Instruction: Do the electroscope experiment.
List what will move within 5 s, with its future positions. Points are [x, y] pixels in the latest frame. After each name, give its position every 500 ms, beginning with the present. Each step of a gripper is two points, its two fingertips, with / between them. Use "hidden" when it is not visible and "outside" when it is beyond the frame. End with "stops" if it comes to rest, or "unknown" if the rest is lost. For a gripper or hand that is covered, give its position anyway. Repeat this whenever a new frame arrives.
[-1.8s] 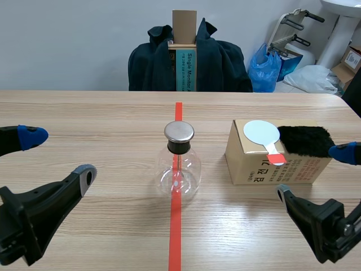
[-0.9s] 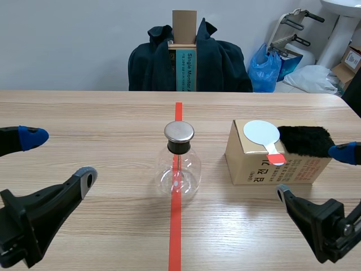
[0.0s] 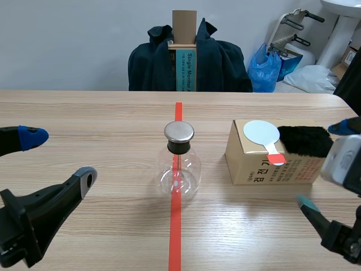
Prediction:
white round paddle with red-taped handle: [264, 139] [264, 139] [264, 139] [264, 139] [264, 139] [269, 122] [274, 104] [330, 37] hidden [354, 3] [323, 27]
robot's left gripper: [42, 137]/[85, 167] [42, 137]/[85, 167] [42, 138]/[85, 168] [42, 138]/[85, 168] [42, 138]/[85, 168] [42, 138]/[85, 168] [42, 138]/[85, 169] [49, 154]/[75, 179] [75, 169]/[75, 169] [138, 167]/[138, 167] [137, 166]/[137, 166]
robot's right gripper: [299, 199]/[330, 137] [306, 187]/[307, 131] [282, 185]/[285, 141] [271, 176]/[273, 134] [275, 174]/[277, 135] [276, 156]/[276, 155] [282, 133]/[282, 133] [351, 71]/[352, 70] outside outside [299, 28]/[300, 27]

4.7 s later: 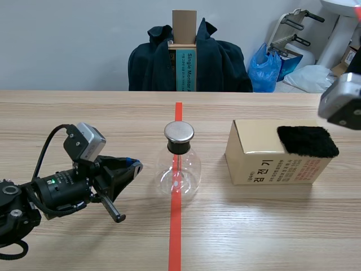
white round paddle with red-taped handle: [354, 3] [301, 42] [249, 81] [196, 119] [185, 126] [200, 118] [227, 106] [215, 111] [186, 125] [181, 129] hidden
robot's right gripper: outside [254, 71]/[255, 70] [239, 133]/[239, 132] [219, 141]/[219, 140] [211, 147]/[211, 146] [219, 140]/[219, 140] [247, 126]/[247, 125] [232, 132]/[232, 131] [211, 147]/[211, 146] [211, 147]/[211, 146] [245, 127]/[245, 126]

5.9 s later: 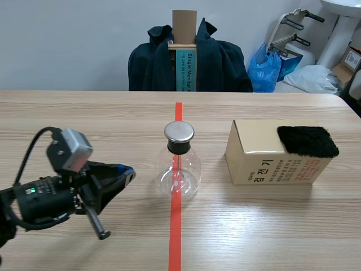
white round paddle with red-taped handle: hidden hidden [336, 132] [319, 138] [316, 141] [306, 142] [306, 141] [307, 141] stops
robot's left gripper: [132, 171]/[132, 171] [70, 157]/[92, 216] [65, 163]/[90, 222] stops
robot's right gripper: outside outside outside [330, 158]/[331, 158] [327, 163]/[327, 162] [318, 168]/[319, 167] [315, 168]/[316, 167] [320, 170]/[320, 170] [311, 169]/[312, 169] [330, 170]/[331, 169] [317, 169]/[317, 168]

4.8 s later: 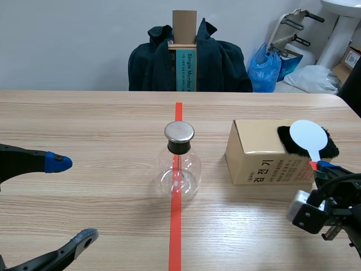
white round paddle with red-taped handle: [310, 141] [309, 141] [345, 112] hidden hidden hidden hidden [202, 83] [214, 109] [201, 118] [193, 121]
robot's left gripper: [65, 164]/[89, 223] [65, 166]/[89, 224] [65, 168]/[89, 226] [70, 170]/[87, 205] [120, 179]/[120, 179] [135, 169]/[135, 169] [137, 169]/[137, 169] stops
robot's right gripper: [320, 169]/[320, 168] [317, 169]/[317, 168] [360, 130]/[360, 129] outside outside outside [286, 25]/[287, 24] [222, 103]/[222, 102] [232, 130]/[232, 129] [221, 137]/[221, 136] [206, 147]/[206, 146]

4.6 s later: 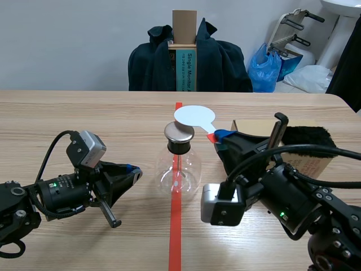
white round paddle with red-taped handle: [197, 120] [191, 122] [185, 123] [201, 124] [208, 125] [198, 128] [188, 130] [188, 129] [213, 119] [228, 114] [213, 120]
robot's right gripper: [217, 139]/[217, 138] [203, 149]/[203, 149] [203, 147]/[203, 146] [220, 145]/[220, 144] [242, 136]/[242, 135] [223, 143]/[223, 142] [207, 153]/[207, 152] [207, 152]/[207, 152] [231, 139]/[232, 138] [247, 134]/[247, 133] [224, 143]/[224, 142]

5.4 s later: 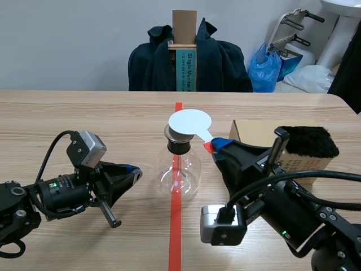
white round paddle with red-taped handle: [193, 126] [193, 126] [193, 126] [196, 125] [205, 121] [213, 118] [219, 116] [209, 118] [188, 125] [186, 126] [184, 127]
robot's right gripper: [214, 148]/[215, 147] [214, 148]/[215, 147] [214, 148]/[215, 147] [214, 148]/[215, 147] [214, 148]/[215, 147] [234, 138]/[234, 137] [247, 134]/[247, 133] [227, 138]/[227, 137] [211, 147]/[211, 146] [210, 147]/[210, 146] [218, 143]/[218, 142]

